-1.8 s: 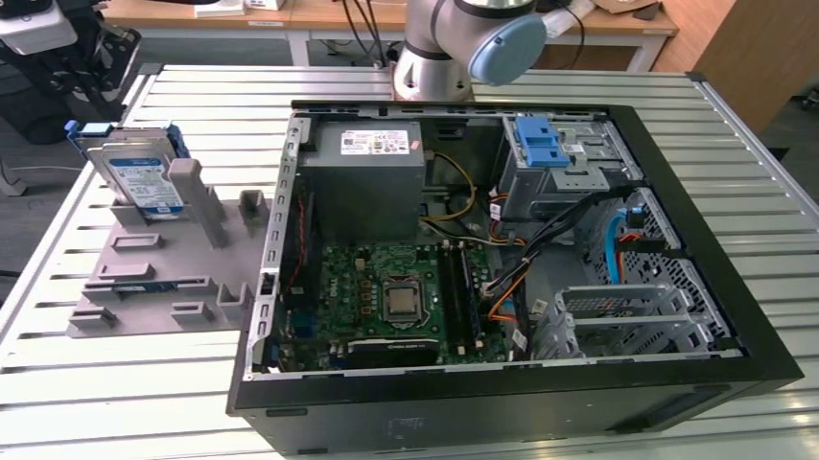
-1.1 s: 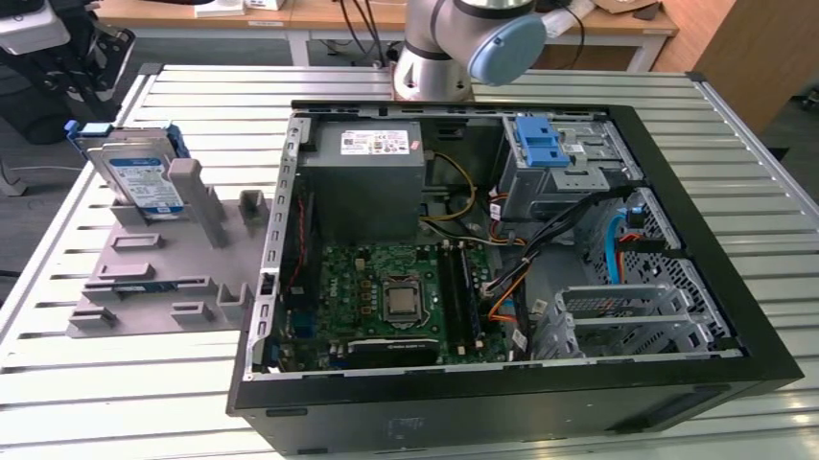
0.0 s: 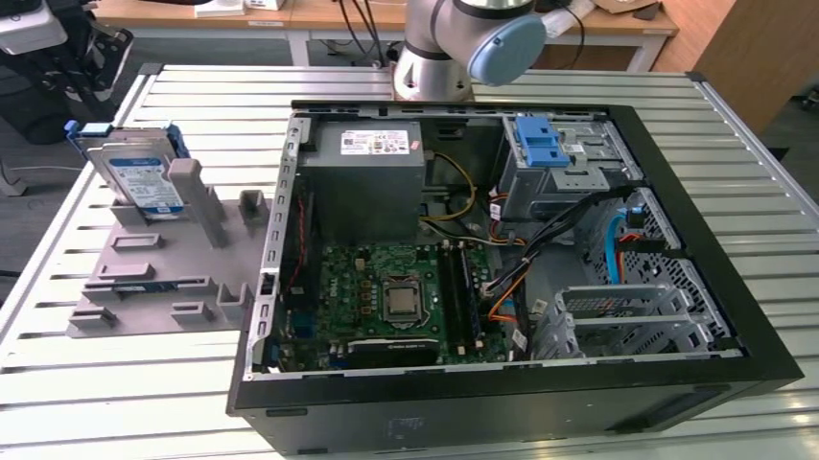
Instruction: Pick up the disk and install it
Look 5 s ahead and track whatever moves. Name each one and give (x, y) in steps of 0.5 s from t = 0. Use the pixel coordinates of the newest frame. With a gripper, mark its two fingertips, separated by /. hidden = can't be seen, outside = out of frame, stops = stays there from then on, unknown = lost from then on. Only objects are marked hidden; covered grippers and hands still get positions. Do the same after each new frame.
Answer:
black two-finger gripper: (99, 120)/(116, 111) (91, 120)/(110, 110) (86, 120)/(106, 110) (84, 120)/(104, 110) stops

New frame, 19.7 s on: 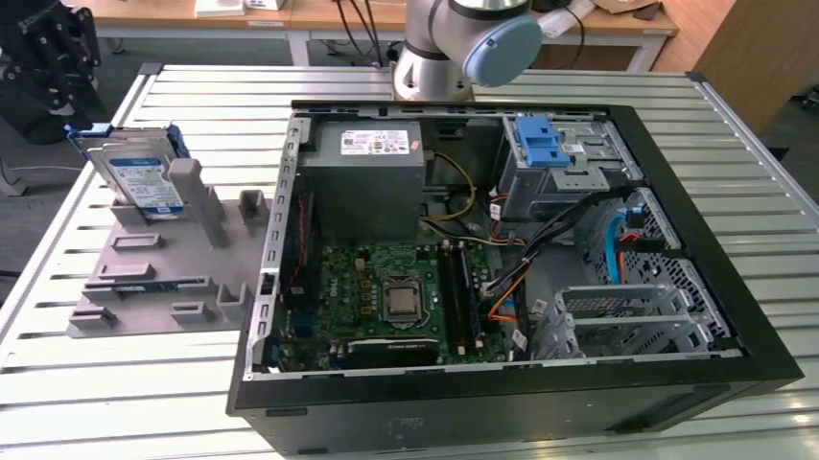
black two-finger gripper: (84, 129)/(106, 115) (85, 131)/(107, 116) (86, 134)/(109, 117) (86, 135)/(109, 118) (86, 136)/(108, 119) (87, 137)/(108, 119) (87, 138)/(108, 120) (88, 142)/(108, 120) (90, 146)/(109, 121) stops

